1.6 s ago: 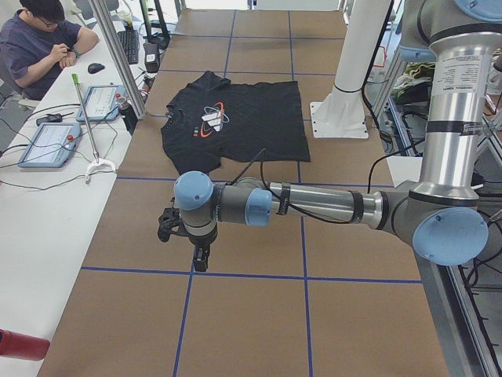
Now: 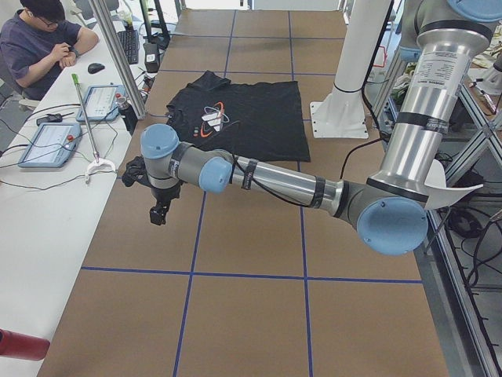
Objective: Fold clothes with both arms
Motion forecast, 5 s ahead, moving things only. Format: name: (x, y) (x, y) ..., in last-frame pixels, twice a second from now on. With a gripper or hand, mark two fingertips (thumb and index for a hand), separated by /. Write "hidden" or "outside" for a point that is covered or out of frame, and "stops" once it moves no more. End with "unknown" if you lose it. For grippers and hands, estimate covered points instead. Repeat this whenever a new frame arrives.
robot's left gripper: (163, 221)/(176, 198) (155, 216)/(169, 193) (154, 211)/(168, 189) (152, 213)/(166, 191) (150, 215)/(164, 193) (149, 214)/(164, 192) (149, 213)/(164, 191) stops
robot's right gripper: (245, 6)/(245, 1) (232, 21)/(231, 15) (215, 36)/(214, 31) (207, 59)/(207, 52) (206, 68)/(206, 60) (208, 71)/(208, 64) (210, 73)/(210, 67) (211, 74)/(211, 69) (212, 74)/(211, 70) (211, 72)/(211, 72) (206, 66)/(206, 66)

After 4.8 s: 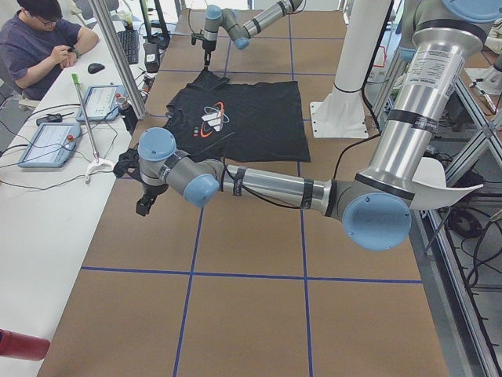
robot's right gripper: (209, 70)/(209, 70) (203, 68)/(203, 68) (204, 86)/(204, 86) (198, 93)/(198, 93) (196, 100)/(196, 100) (197, 106)/(198, 102) (188, 91)/(190, 83) (197, 78)/(197, 72) (206, 85)/(205, 78) (209, 89)/(209, 84) (209, 88)/(209, 87)

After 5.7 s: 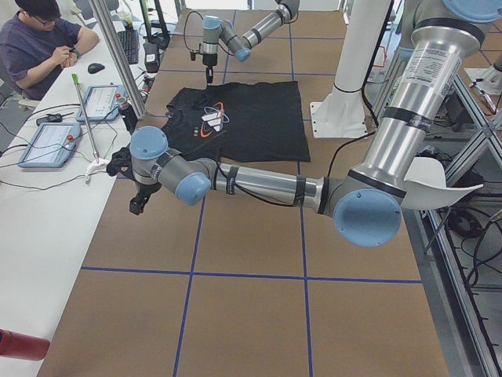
hand on the left: (68, 54)/(71, 50) (68, 54)/(71, 49) (68, 53)/(71, 49) (69, 53)/(71, 50) (73, 50)/(76, 52) (77, 47)/(81, 53) (79, 50)/(83, 55) (78, 51)/(81, 54) (73, 50)/(76, 48) stops
robot's left gripper: (141, 209)/(157, 188) (141, 210)/(157, 188) (142, 211)/(157, 189) (147, 203)/(160, 181) (161, 183)/(170, 163) (171, 177)/(179, 158) (182, 180)/(189, 163) (183, 182)/(189, 166) stops
robot's right gripper: (212, 89)/(211, 89) (221, 98)/(221, 97) (223, 98)/(221, 94) (211, 83)/(210, 79) (202, 72)/(203, 69) stops

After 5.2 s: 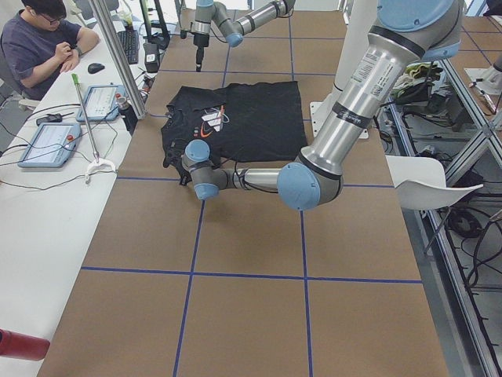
robot's left gripper: (184, 181)/(188, 169) (184, 180)/(188, 170) (185, 180)/(188, 170) (186, 180)/(190, 170) (186, 179)/(189, 171) (187, 173)/(188, 173) (187, 156)/(187, 156) (200, 135)/(200, 134) (204, 125)/(204, 125) (199, 121)/(199, 121) (196, 120)/(196, 120)

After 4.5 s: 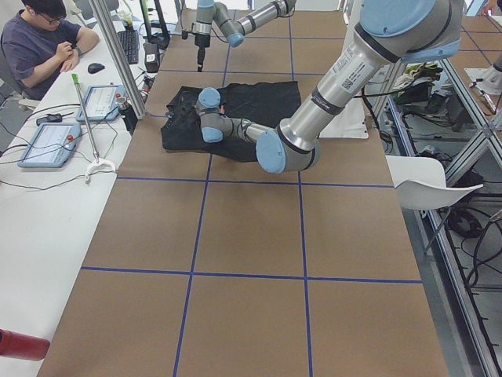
hand on the left: (71, 50)/(73, 46) (71, 50)/(74, 47) (72, 50)/(75, 47) (72, 50)/(76, 47) (72, 50)/(75, 48) (73, 49)/(77, 49) (75, 48)/(80, 51) (77, 47)/(82, 53) stops
robot's left gripper: (199, 121)/(199, 121) (196, 120)/(196, 120) (194, 116)/(194, 116) (191, 115)/(191, 115) (191, 117)/(191, 109) (193, 117)/(193, 99) (203, 125)/(202, 106) (224, 142)/(222, 121) (240, 151)/(238, 131) (245, 149)/(243, 128) (245, 148)/(244, 127)
robot's right gripper: (202, 72)/(203, 68) (202, 72)/(204, 68) (203, 72)/(204, 68) (203, 72)/(204, 68) (203, 72)/(204, 68) (203, 72)/(205, 68) (215, 67)/(216, 64) (231, 59)/(234, 57) (257, 68)/(260, 65) (285, 80)/(286, 75) (292, 79)/(292, 75)

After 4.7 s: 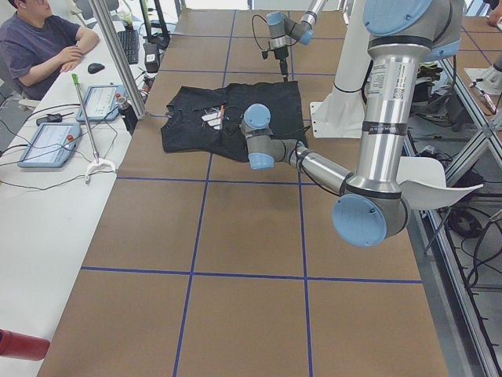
robot's right gripper: (288, 80)/(289, 76) (293, 80)/(294, 75) (296, 83)/(296, 78) (296, 83)/(296, 79) (296, 83)/(296, 80) stops

